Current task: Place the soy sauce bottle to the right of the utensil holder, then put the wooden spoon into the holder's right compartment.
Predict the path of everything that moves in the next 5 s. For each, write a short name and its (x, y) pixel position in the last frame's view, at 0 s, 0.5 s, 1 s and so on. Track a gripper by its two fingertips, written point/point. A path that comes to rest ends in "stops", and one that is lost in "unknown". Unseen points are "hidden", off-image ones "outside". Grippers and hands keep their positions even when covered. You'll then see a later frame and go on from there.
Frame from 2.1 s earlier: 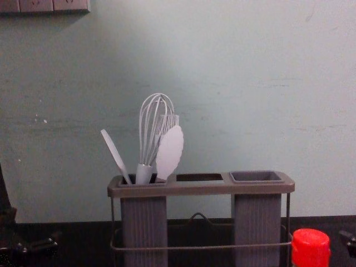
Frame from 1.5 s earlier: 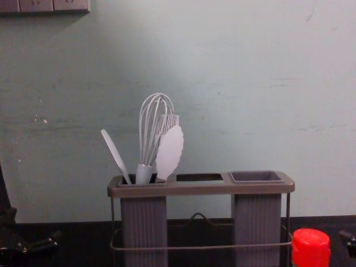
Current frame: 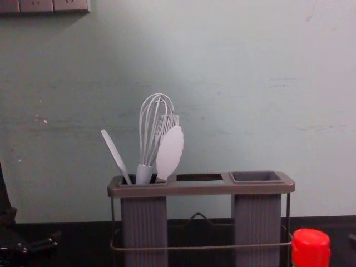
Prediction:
soy sauce bottle with red cap: (311, 250) (311, 250) (311, 250) (311, 250) (311, 250) (311, 250) (313, 248) (331, 239) (348, 251) (352, 254) (349, 239)
right gripper: (351, 239)/(355, 215) outside outside outside (310, 260)/(342, 227) (283, 257)/(314, 227) (285, 246)/(306, 226) (305, 223)/(324, 207) (339, 202)/(347, 188) (352, 191)/(355, 177) (347, 182)/(355, 170)

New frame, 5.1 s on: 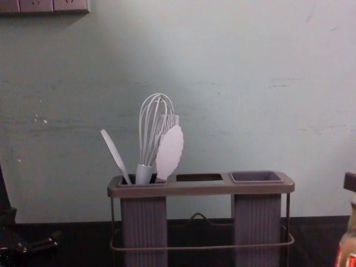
soy sauce bottle with red cap: (349, 236) (334, 224) (327, 225) (320, 226) stops
right gripper: (347, 181)/(355, 169) (319, 179)/(337, 170) (312, 177)/(335, 169) (306, 176)/(334, 168) (314, 159)/(349, 149) (322, 150)/(355, 138) (312, 180)/(351, 159) (280, 240)/(321, 210) (287, 257)/(322, 247) outside outside

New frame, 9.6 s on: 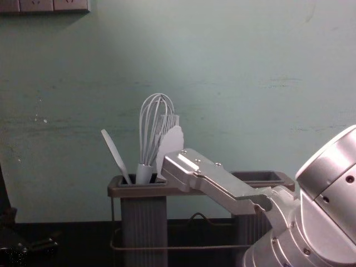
wooden spoon: hidden hidden hidden (253, 239) (285, 210) (300, 188) (303, 183) (306, 179) (297, 161) (286, 119) (275, 84)
right gripper: outside outside outside (218, 253)/(271, 219) (243, 213)/(298, 178) (253, 181)/(309, 146) (257, 174)/(314, 136) (259, 167)/(318, 128) (248, 136)/(305, 99) (239, 84)/(294, 52) (234, 49)/(286, 20)

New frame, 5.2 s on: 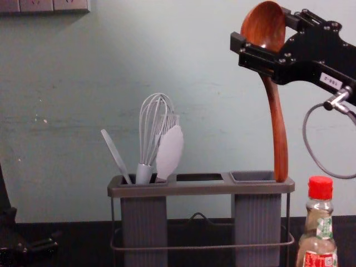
wooden spoon: (270, 76) (260, 80) (251, 88) (251, 115) (252, 142) (258, 155) (266, 165) (274, 175) stops
right gripper: (233, 41)/(283, 14) (226, 46)/(274, 21) (220, 56)/(266, 31) (221, 82)/(266, 58) (222, 108)/(266, 84) (228, 104)/(274, 79) (236, 91)/(284, 66) (243, 79)/(294, 53) (278, 65)/(326, 41) (318, 61)/(355, 37) (350, 91)/(355, 66)

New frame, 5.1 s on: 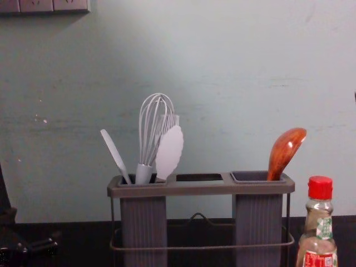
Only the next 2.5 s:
right gripper: (355, 97)/(355, 72) outside outside (354, 212)/(355, 189) stops

